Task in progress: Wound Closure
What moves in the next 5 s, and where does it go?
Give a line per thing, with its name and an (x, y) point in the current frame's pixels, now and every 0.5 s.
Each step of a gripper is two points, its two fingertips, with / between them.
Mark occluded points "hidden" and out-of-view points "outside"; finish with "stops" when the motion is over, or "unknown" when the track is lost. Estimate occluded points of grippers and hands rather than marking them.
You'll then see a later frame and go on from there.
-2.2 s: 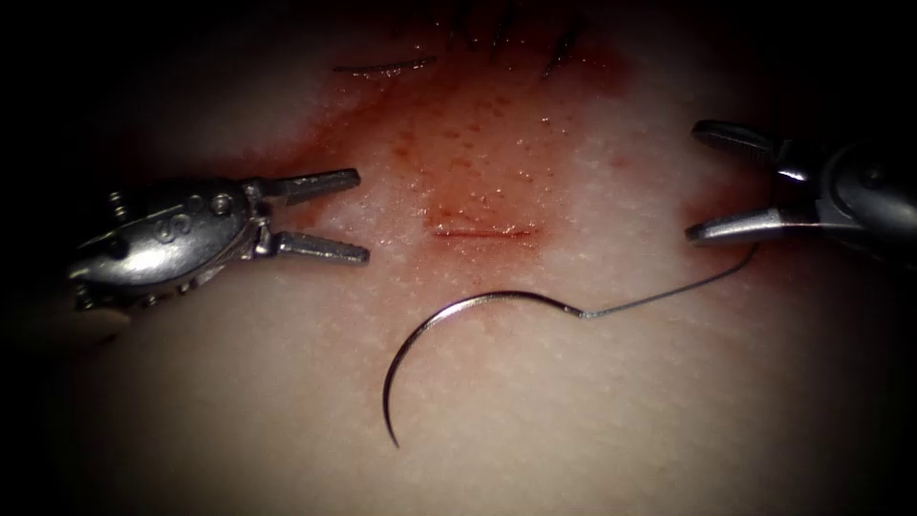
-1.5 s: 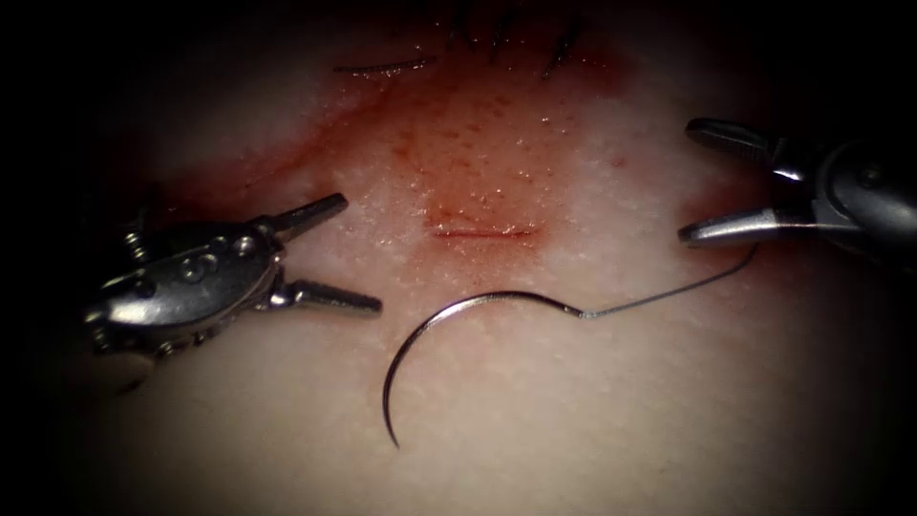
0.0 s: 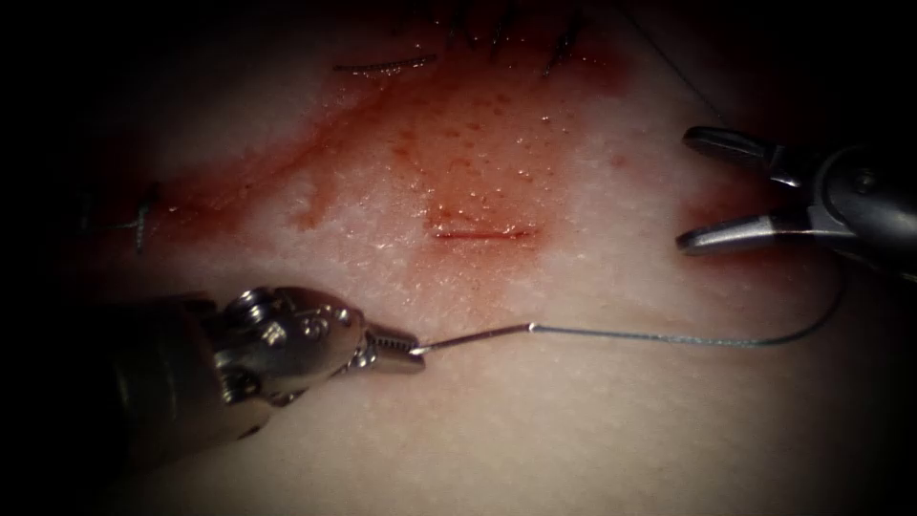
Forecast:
curved suture needle: (458, 341) (464, 288) (493, 225) (524, 171) (546, 176) (557, 179) (565, 179) (566, 188) (562, 203) (535, 178) (514, 150)
blue-green suture thread: (759, 287) (709, 236) (695, 126) (630, 47) (661, 51) (678, 54) (689, 52) (691, 55) (686, 63) (656, 63) (650, 79)
left gripper: (418, 344)/(424, 364) (423, 297)/(431, 317) (451, 249)/(463, 268) (483, 218)/(499, 232) (508, 216)/(525, 232) (521, 216)/(538, 232) (526, 217)/(544, 234) (484, 200)/(513, 242) (413, 170)/(458, 252) (412, 200)/(435, 248) (447, 246)/(451, 261)
right gripper: (683, 136)/(678, 242) (696, 130)/(691, 268) (606, 214)/(600, 370) (605, 225)/(573, 282) (584, 123)/(529, 183) (570, 87)/(506, 147) (557, 103)/(518, 138) (545, 111)/(527, 133) (538, 111)/(525, 137) (505, 79)/(498, 110) (481, 55)/(475, 87)

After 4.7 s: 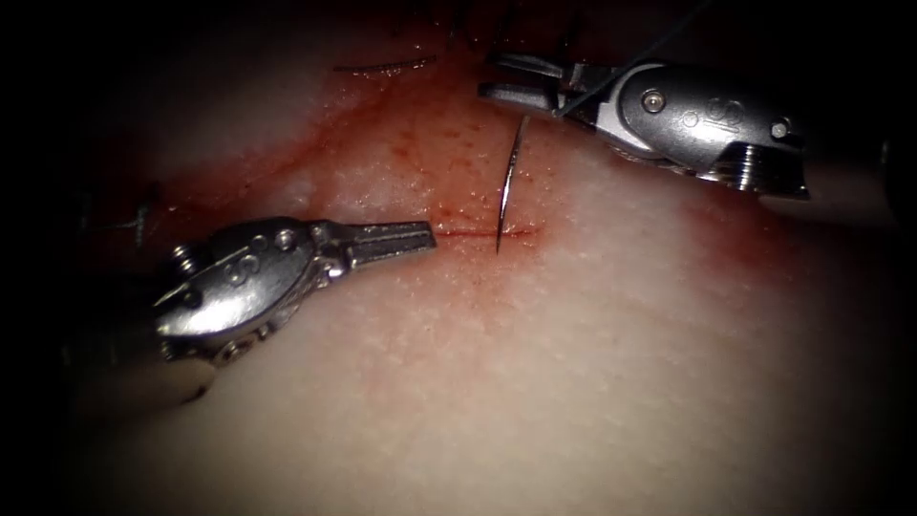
curved suture needle: (519, 158) (512, 145) (504, 132) (503, 144) (499, 163) (495, 180) (492, 183) (489, 187) (485, 191) (477, 198) (474, 203)
blue-green suture thread: (638, 60) (658, 91) (679, 122) (673, 162) (672, 196) (671, 193) (658, 166) (648, 154) (611, 106) (540, 62) (505, 57)
left gripper: (430, 228)/(434, 242) (458, 259)/(463, 273) (487, 290)/(491, 304) (484, 295)/(488, 308) (481, 299)/(483, 312) (478, 300)/(480, 314) (479, 298)/(482, 312) (482, 292)/(484, 305) (477, 295)/(478, 308) (468, 307)/(468, 320) (464, 311)/(464, 324)
right gripper: (486, 57)/(480, 90) (479, 53)/(472, 85) (471, 49)/(464, 79) (467, 67)/(461, 97) (464, 89)/(458, 120) (462, 110)/(455, 139) (456, 118)/(448, 146) (449, 124)/(443, 153) (443, 117)/(437, 146) (434, 110)/(429, 137) (431, 113)/(428, 137)

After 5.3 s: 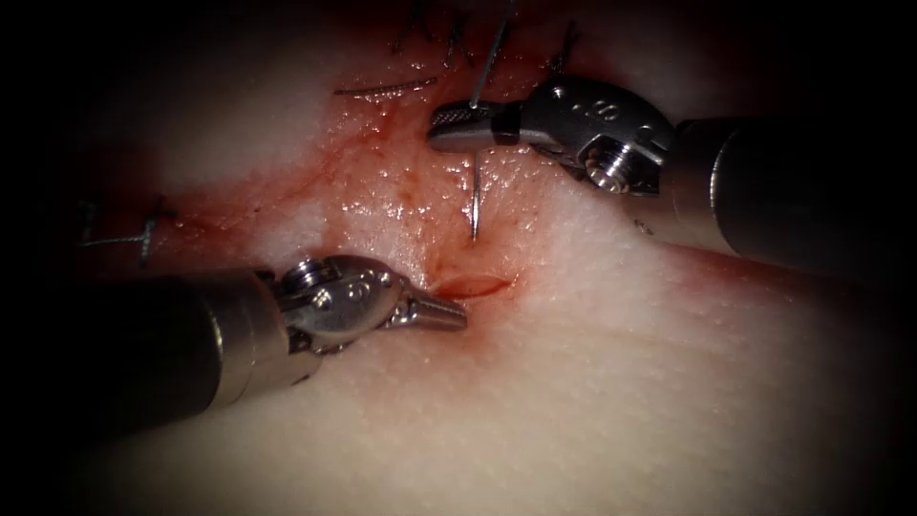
curved suture needle: (474, 204) (471, 222) (467, 257) (470, 264) (479, 239) (485, 237) (483, 259) (477, 296) (471, 334) (499, 276) (526, 218)
blue-green suture thread: (496, 52) (487, 62) (499, 75) (521, 80) (513, 66) (521, 66) (533, 68) (548, 71) (563, 75) (545, 91) (526, 108)
left gripper: (466, 311)/(466, 324) (460, 315)/(460, 330) (461, 318)/(460, 333) (438, 302)/(437, 315) (464, 269)/(464, 315) (487, 275)/(487, 324) (494, 301)/(493, 346) (490, 342)/(490, 377) (487, 383)/(486, 409) (520, 336)/(521, 363) (553, 288)/(556, 317)
right gripper: (431, 115)/(428, 139) (430, 142)/(426, 163) (430, 188)/(428, 209) (433, 204)/(437, 249) (553, 107)/(567, 146) (581, 112)/(596, 152) (586, 132)/(602, 178) (578, 163)/(592, 217) (569, 193)/(582, 257) (557, 167)/(565, 210) (545, 141)/(548, 163)

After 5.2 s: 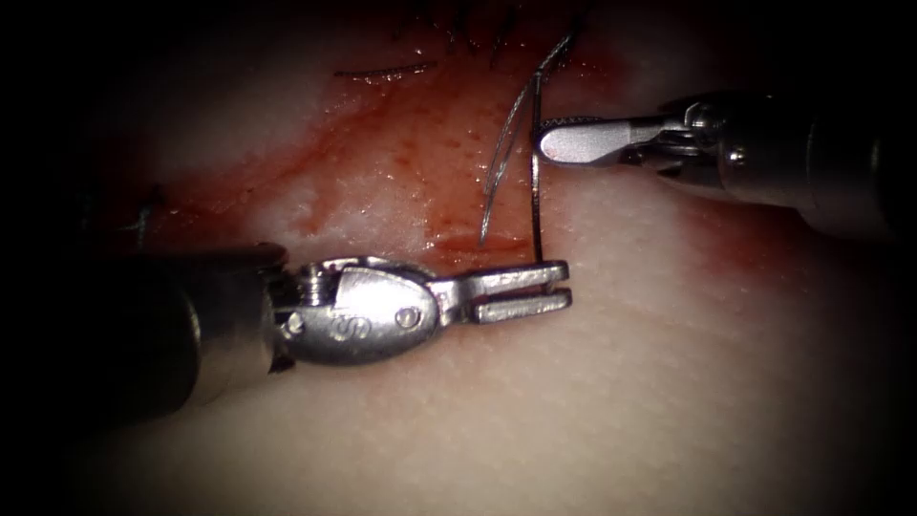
curved suture needle: (537, 195) (546, 201) (555, 208) (555, 180) (546, 192) (523, 204) (489, 194) (486, 168) (482, 169) (475, 185) (470, 216)
blue-green suture thread: (519, 115) (519, 120) (520, 126) (522, 115) (520, 116) (505, 121) (496, 122) (492, 122) (487, 126) (483, 134) (477, 144)
left gripper: (566, 269)/(570, 298) (544, 242)/(560, 355) (523, 215)/(550, 411) (470, 247)/(471, 263) (487, 237)/(484, 251) (480, 256)/(471, 265) (467, 267)/(453, 276) (467, 268)/(449, 279) (465, 268)/(445, 283) (462, 267)/(442, 286) (458, 263)/(440, 286)
right gripper: (540, 130)/(542, 145) (527, 162)/(527, 173) (513, 193)/(513, 201) (512, 133)/(513, 147) (504, 115)/(502, 141) (483, 127)/(481, 156) (453, 120)/(451, 149) (460, 103)/(454, 131) (456, 105)/(450, 134) (446, 123)/(441, 152) (435, 159)/(431, 188)

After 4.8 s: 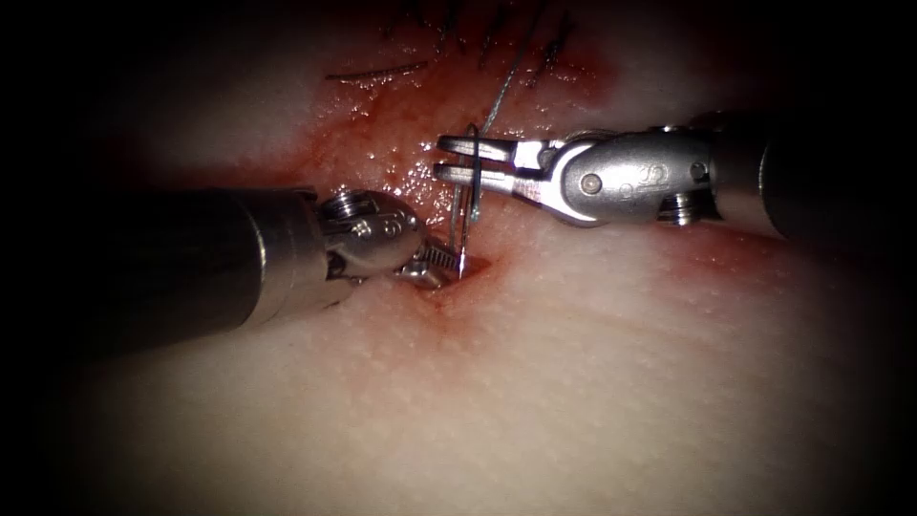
curved suture needle: (470, 199) (470, 241) (464, 241) (476, 231) (485, 222) (483, 213) (480, 210) (475, 213) (472, 218) (458, 211) (455, 198)
left gripper: (460, 265)/(440, 287) (456, 261)/(440, 285) (446, 252)/(436, 281) (452, 275)/(451, 306) (461, 297)/(468, 330) (478, 319)/(485, 348) (480, 329)/(486, 355) (485, 335)/(490, 358) stops
right gripper: (438, 142)/(434, 171) (430, 185)/(426, 215) (426, 186)/(421, 215) (439, 175)/(434, 203) (450, 164)/(444, 191) (452, 152)/(443, 178) (448, 145)/(438, 170) (442, 141)/(432, 164) (434, 144)/(424, 165) (428, 147)/(417, 167) (428, 160)/(420, 175)

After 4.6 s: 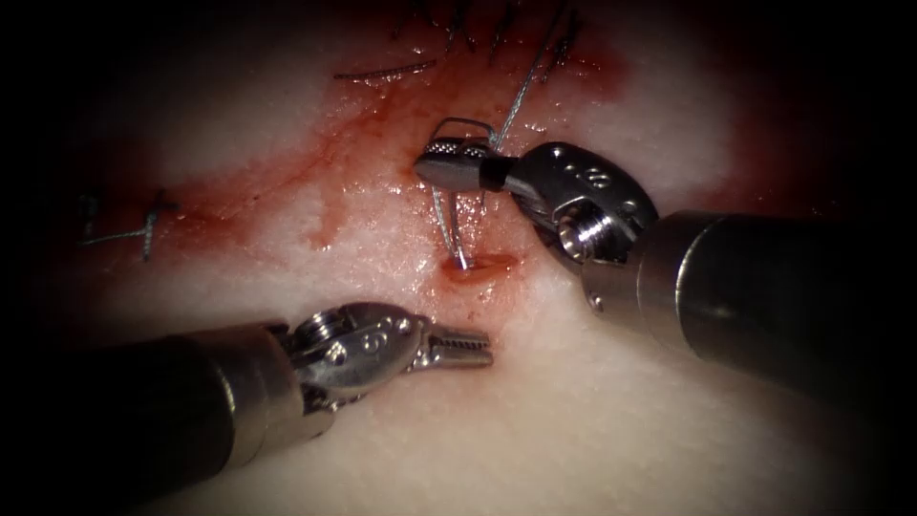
curved suture needle: (454, 209) (456, 195) (451, 196) (458, 183) (414, 264) (396, 298) (394, 299) (393, 300) (388, 298) (389, 291) (409, 271)
blue-green suture thread: (479, 128) (476, 133) (470, 135) (483, 130) (450, 209) (437, 241) (435, 243) (434, 242) (432, 238) (432, 226) (444, 203)
left gripper: (489, 340)/(491, 358) (484, 340)/(486, 357) (480, 340)/(481, 357) (476, 343)/(479, 361) (470, 345)/(472, 363) (465, 346)/(466, 365) (460, 347)/(462, 365) stops
right gripper: (427, 148)/(415, 168) (428, 163)/(421, 176) (420, 162)/(411, 178) (434, 136)/(420, 209) (448, 137)/(461, 216) (434, 193)/(463, 267) (399, 246)/(429, 303) (366, 263)/(396, 312) (343, 268)/(374, 312) (346, 264)/(367, 293) (377, 234)/(388, 257)

